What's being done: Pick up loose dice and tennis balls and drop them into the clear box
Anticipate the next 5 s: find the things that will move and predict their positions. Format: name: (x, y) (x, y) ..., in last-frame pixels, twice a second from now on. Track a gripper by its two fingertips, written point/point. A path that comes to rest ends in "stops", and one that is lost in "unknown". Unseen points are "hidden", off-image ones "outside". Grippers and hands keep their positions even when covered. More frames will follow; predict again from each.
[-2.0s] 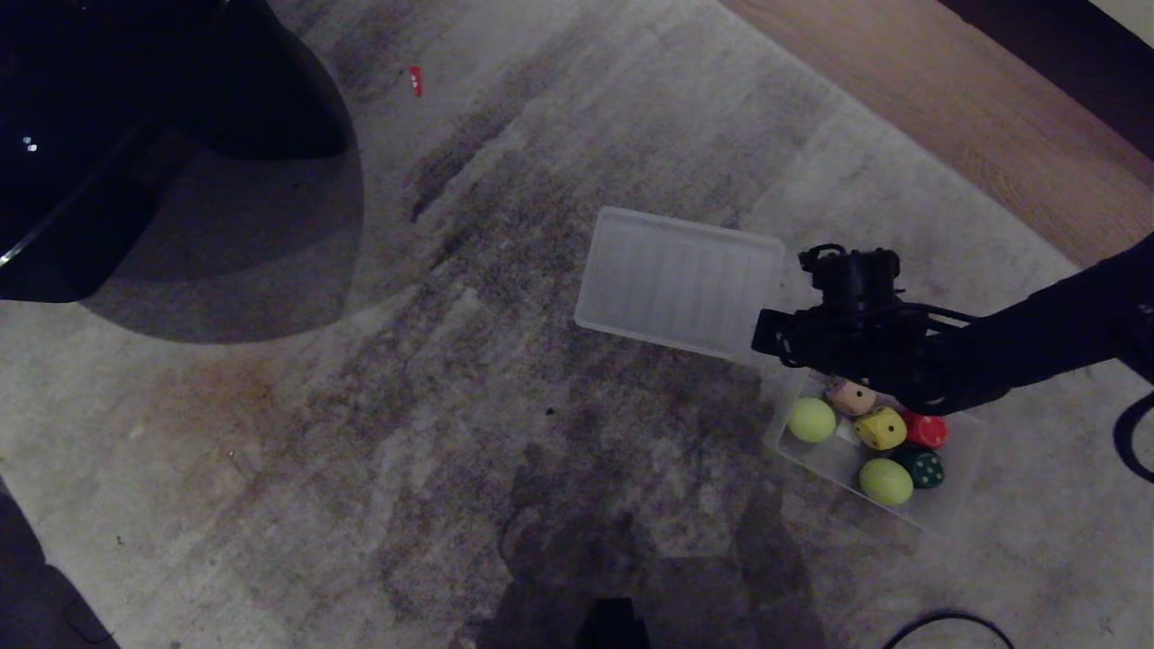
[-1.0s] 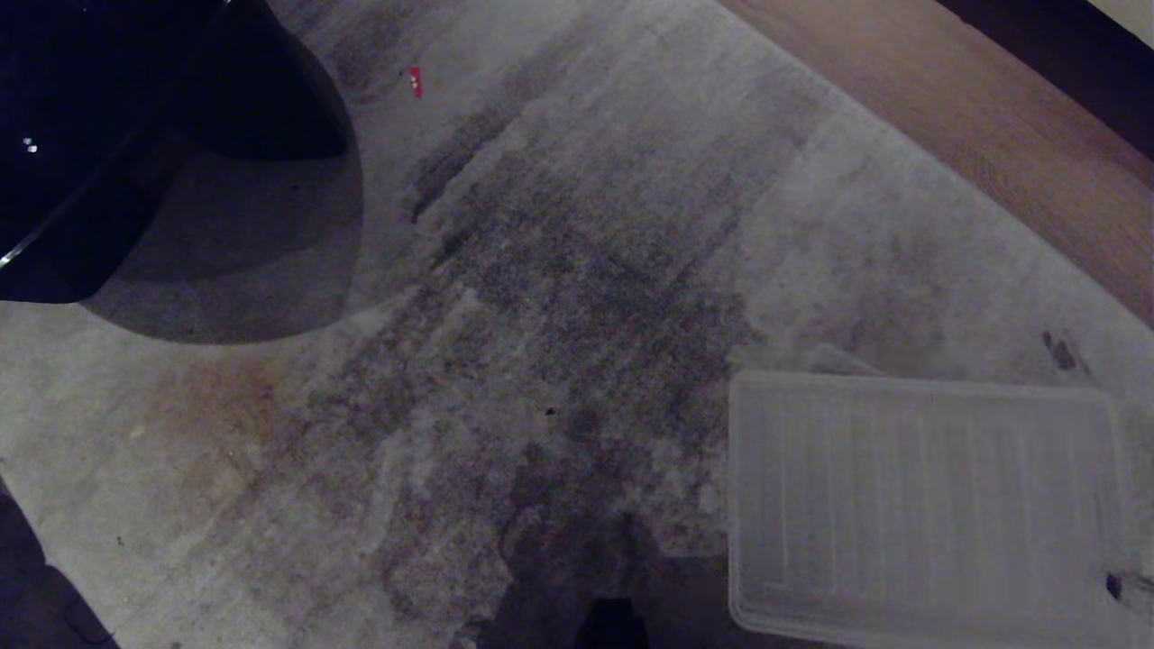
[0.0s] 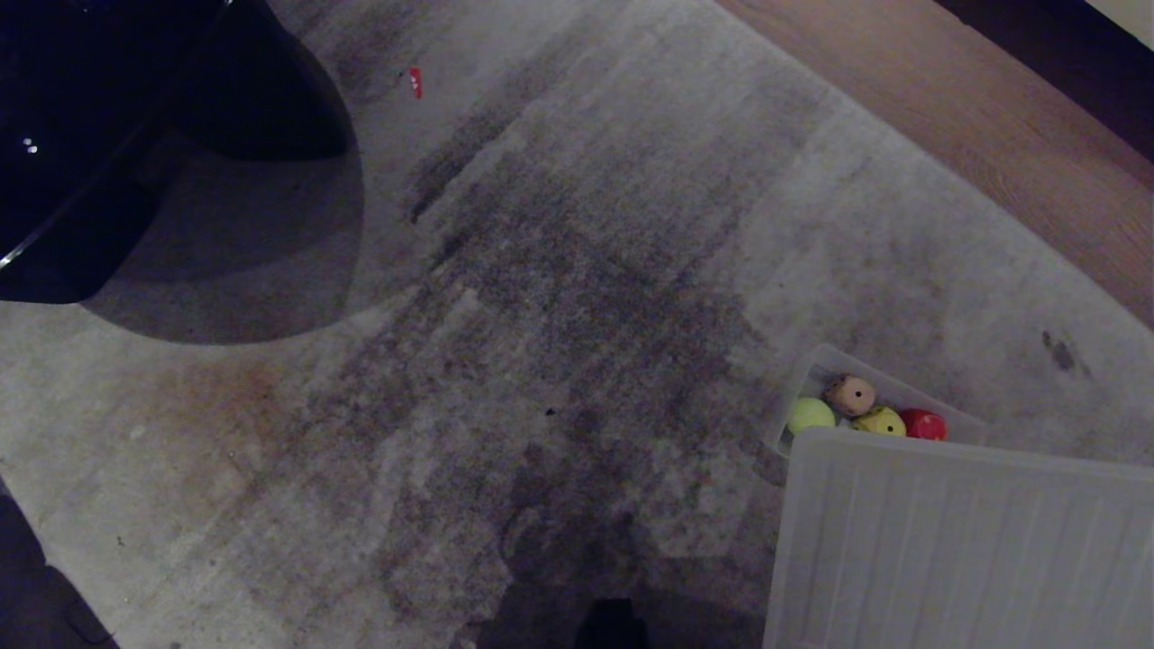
translucent plastic lid: (1026, 604) (1028, 604) (1028, 605) (1029, 607) (1030, 608) (1030, 610) (1030, 613) (1032, 617) (1033, 620) (1036, 623) (1038, 628)

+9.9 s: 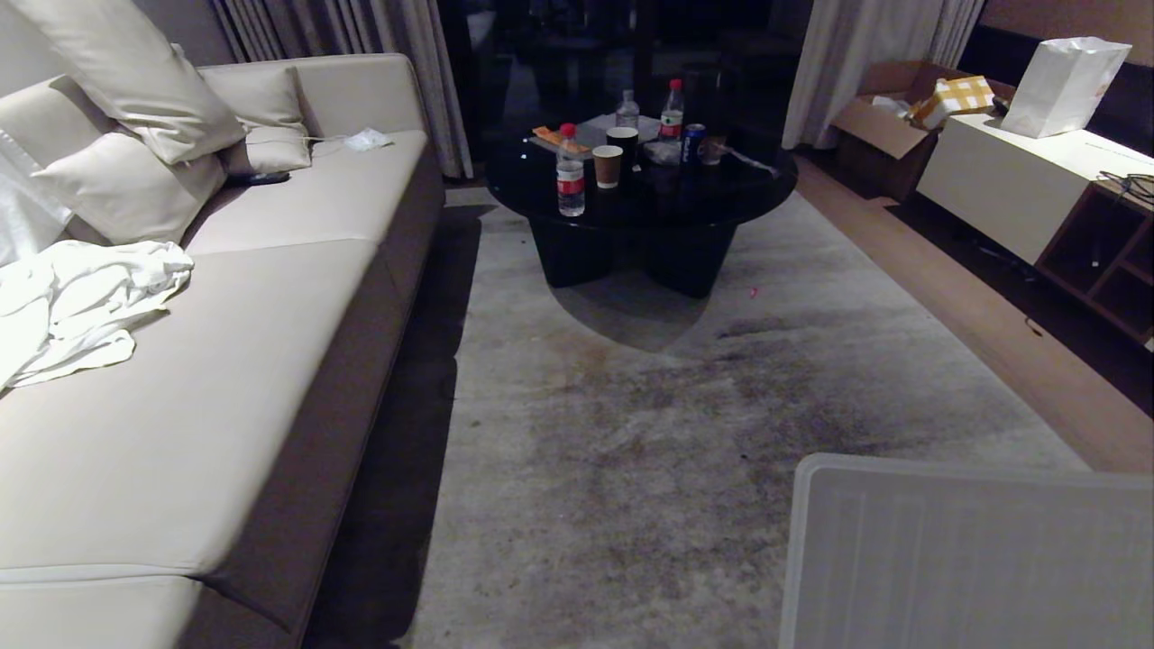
translucent plastic lid: (1035, 624) (1033, 620) (1032, 618) (1030, 615) (1030, 613) (1029, 611) (1028, 608) (1026, 606) (1026, 606) (1039, 508) (1058, 375)

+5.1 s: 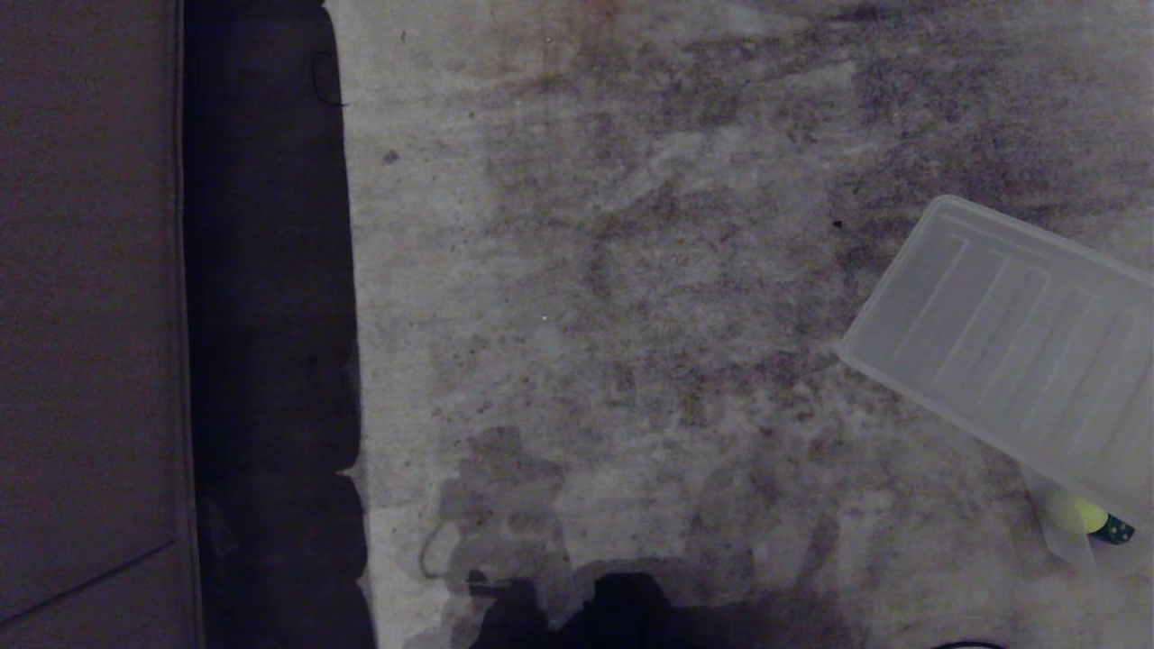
translucent plastic lid: (1060, 357) (1101, 327) (1121, 360) (1129, 400) (1126, 436) (1138, 447) (1144, 460) (1147, 467) (1139, 466) (1131, 463) (1131, 463)
robot's right gripper: outside outside outside outside outside outside outside outside outside (1148, 590)/(1149, 592) (1151, 576)/outside

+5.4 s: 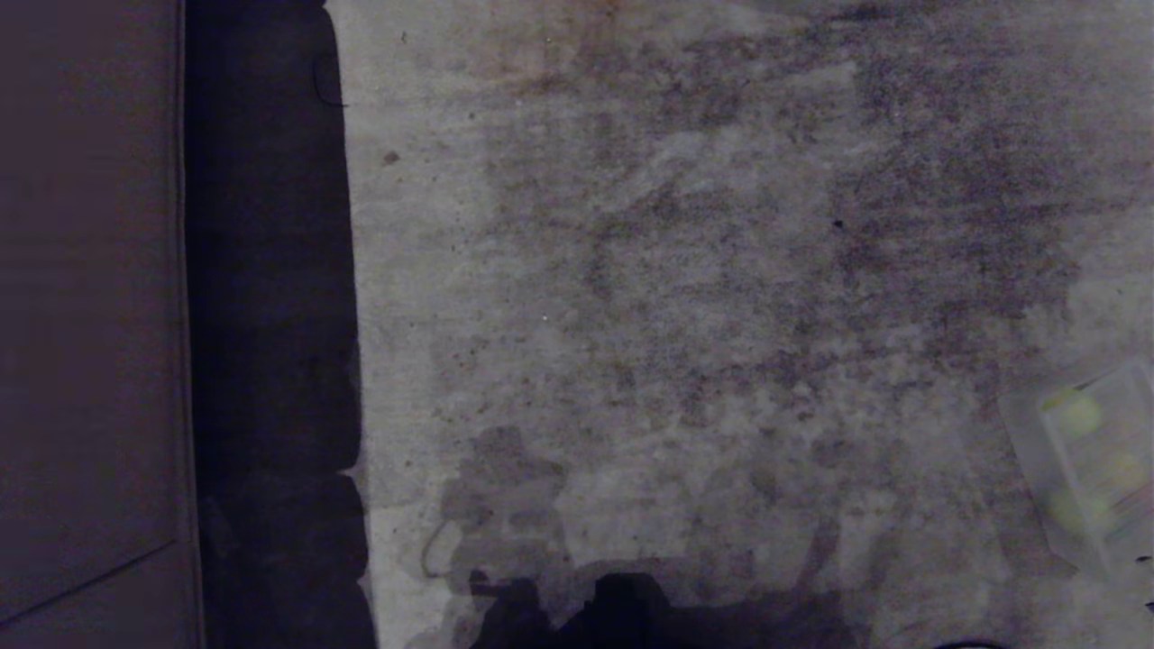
robot's right gripper: (1138, 565)/(1152, 609) (1122, 547)/(1143, 604) (1098, 528)/(1118, 586) (1086, 513)/(1106, 571) (1104, 517)/(1131, 574) (1113, 528)/(1143, 587) (1111, 542)/(1144, 601) (1117, 554)/outside (1119, 576)/outside (1117, 594)/outside (1109, 583)/outside

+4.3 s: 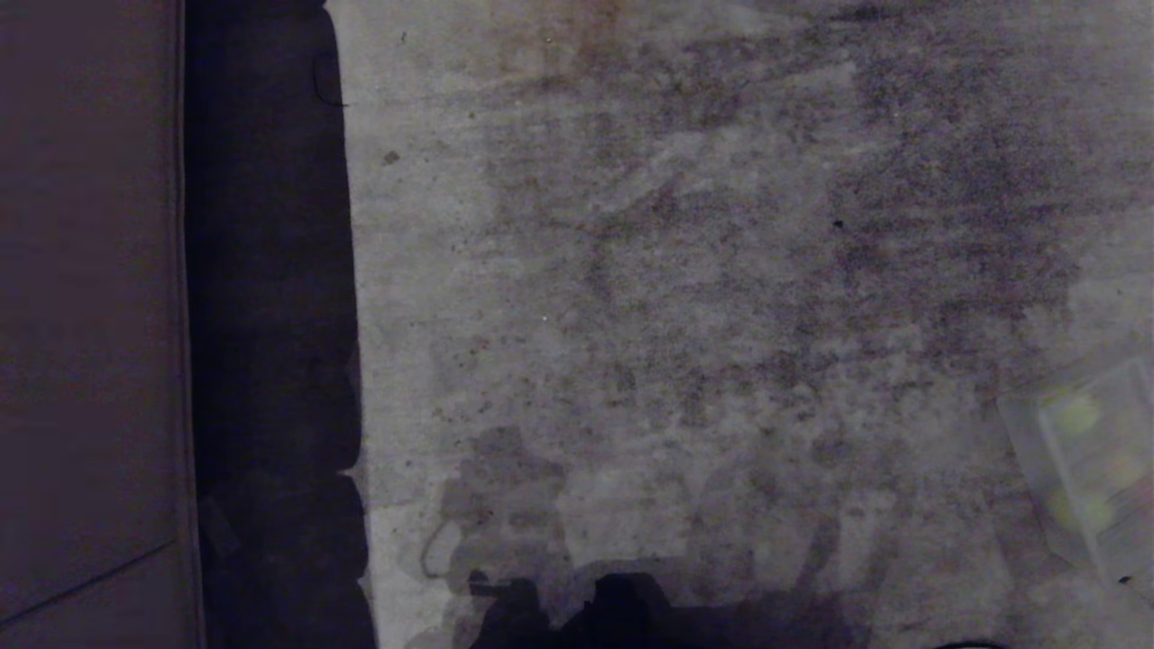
robot's right gripper: (1119, 590)/outside (1115, 590)/outside (1110, 572)/(1151, 635) (1121, 552)/outside (1119, 540)/(1151, 606) (1132, 536)/outside outside outside outside (1136, 547)/(1152, 554) (1067, 621)/(1069, 621)

